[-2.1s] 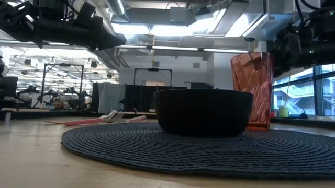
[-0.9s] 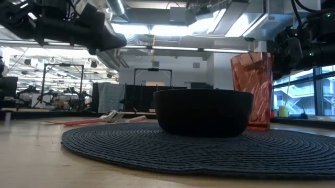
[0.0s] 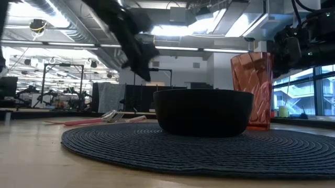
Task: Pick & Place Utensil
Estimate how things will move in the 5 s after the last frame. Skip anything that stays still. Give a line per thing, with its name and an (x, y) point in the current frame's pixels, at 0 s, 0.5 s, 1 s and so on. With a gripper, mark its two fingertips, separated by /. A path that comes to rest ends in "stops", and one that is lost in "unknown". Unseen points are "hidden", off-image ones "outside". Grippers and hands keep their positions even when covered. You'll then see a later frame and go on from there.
pink drinking straw: (136, 119) (136, 119) (136, 119) (135, 119) (136, 120) (134, 117) (128, 113) (129, 105) (155, 80) (182, 56) (200, 38)
pink-handled fork: (94, 120) (94, 120) (94, 120) (94, 120) (94, 120) (91, 120) (84, 120) (80, 120) stops
orange-handled metal spoon: (87, 119) (87, 119) (87, 119) (87, 119) (87, 119) (84, 119) (79, 119) (75, 119) stops
robot's left gripper: (149, 83)/(149, 83) (151, 107)/(153, 107) (142, 109)/(149, 111) (130, 119)/(138, 119) (136, 115)/(143, 116) (137, 124)/(143, 125) (140, 125)/(140, 125) (146, 107)/(146, 107) (165, 71)/(165, 71) (197, 46)/(197, 46) (212, 27)/(212, 27)
robot's right gripper: (246, 65)/(246, 65) (247, 68)/(247, 68) (246, 64)/(246, 64) (246, 64)/(246, 64) (246, 64)/(246, 64) (247, 64)/(246, 64) (247, 64)/(246, 64) (247, 64)/(246, 64) (247, 59)/(247, 60) (249, 41)/(248, 41) (249, 5)/(245, 9)

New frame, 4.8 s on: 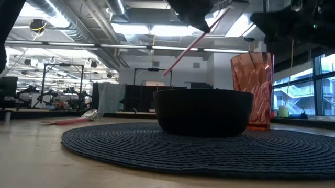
pink drinking straw: (197, 41) (205, 33) (205, 32) (204, 32) (204, 32) (204, 31) (204, 29) (210, 16) (258, 18) (250, 30) (246, 42)
robot's left gripper: (209, 31)/(209, 31) (219, 18)/(219, 18) (221, 15)/(221, 15) (221, 15)/(221, 15) (218, 15)/(219, 16) (183, 13)/(185, 17) (147, 28)/(147, 28) (118, 30)/(118, 30) (119, 27)/(119, 27) stops
robot's right gripper: (252, 18)/(250, 20) outside/(234, 6) outside/(229, 1) outside outside outside outside outside outside outside (242, 14)/(242, 14)

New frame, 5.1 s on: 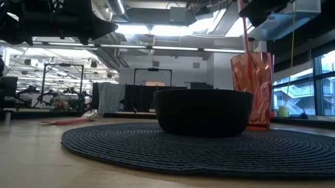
pink drinking straw: (246, 45) (243, 62) (248, 58) (245, 78) stops
robot's left gripper: (119, 27)/(119, 27) (119, 27)/(119, 27) (119, 27)/(119, 27) (119, 27)/(119, 27) (119, 27)/(119, 27) (119, 29)/(119, 29) (119, 29)/(119, 29) (119, 29)/(119, 29) (119, 29)/(119, 29) (119, 34)/(120, 34) (120, 35)/(120, 35)
robot's right gripper: (241, 16)/(241, 16) (237, 32)/(237, 32) (235, 32)/(234, 34) outside/(258, 2) outside (281, 0)/(281, 1) (266, 38)/(266, 38) (264, 49)/(264, 49) (264, 49)/(263, 50) stops

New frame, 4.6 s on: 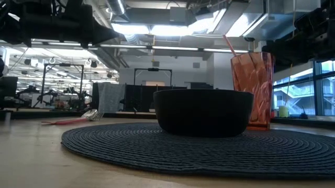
pink-handled fork: (80, 120) (80, 120) (80, 120) (80, 120) (80, 120) (80, 120) (80, 120) (80, 120) (82, 120) (83, 120) (86, 121)
orange-handled metal spoon: (75, 119) (75, 119) (75, 119) (75, 119) (75, 119) (75, 119) (75, 119) (75, 119) (74, 119) (71, 119) (67, 119)
robot's left gripper: (120, 34)/(120, 34) (120, 35)/(120, 35) (119, 52)/(119, 52) (110, 67)/(110, 67) (97, 87)/(97, 87) (78, 105)/(78, 105) (77, 113)/(81, 114) (80, 114)/(85, 116) (81, 123)/(86, 125) (84, 125)/(85, 126) (93, 117)/(94, 118)

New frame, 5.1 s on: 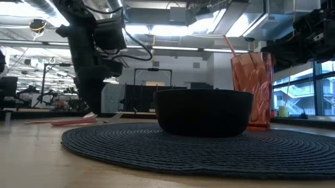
pink-handled fork: (87, 121) (87, 120) (88, 120) (93, 114) (120, 82) (145, 60) (163, 73) (182, 86) (187, 96) (182, 105) (181, 107)
robot's left gripper: (97, 115)/(99, 115) (97, 118)/(101, 118) (93, 128)/(96, 129) (103, 123)/(103, 123) (130, 95)/(130, 95) (159, 49)/(159, 49) (183, 85)/(182, 86) (193, 92)/(192, 92) (194, 93)/(194, 93) (191, 74)/(190, 75) outside

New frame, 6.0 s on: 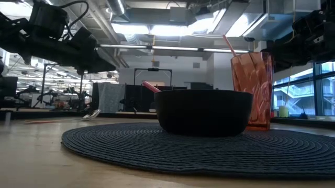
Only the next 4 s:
robot's left gripper: (116, 69)/(116, 69) (115, 70)/(115, 70) (116, 70)/(116, 70) (110, 72)/(110, 72) (97, 72)/(97, 72) (92, 96)/(92, 96) stops

